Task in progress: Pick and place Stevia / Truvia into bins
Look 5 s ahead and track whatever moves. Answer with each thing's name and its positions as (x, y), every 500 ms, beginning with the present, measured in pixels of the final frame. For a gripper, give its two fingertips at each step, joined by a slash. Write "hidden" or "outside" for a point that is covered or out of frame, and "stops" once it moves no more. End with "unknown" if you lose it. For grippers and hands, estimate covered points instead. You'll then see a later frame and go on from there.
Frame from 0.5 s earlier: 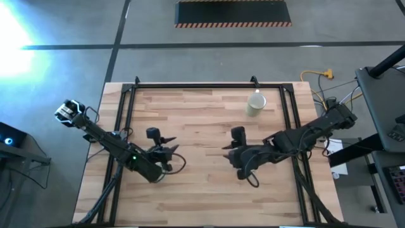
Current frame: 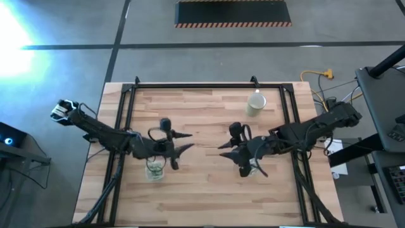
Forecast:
robot's left gripper: (190, 134)/(192, 141) (189, 116)/(191, 124) (171, 116)/(173, 123) (163, 120)/(165, 127) (158, 121)/(159, 127) (154, 120)/(155, 127) (155, 121)/(156, 127) (157, 125)/(158, 132) (159, 130)/(159, 137) stops
robot's right gripper: (220, 153)/(219, 148) (240, 137)/(239, 132) (253, 127)/(253, 123) (252, 128)/(252, 125) (255, 126)/(255, 123) (262, 125)/(262, 122) (263, 127)/(263, 125) (257, 134)/(257, 132) (258, 135)/(258, 133) stops

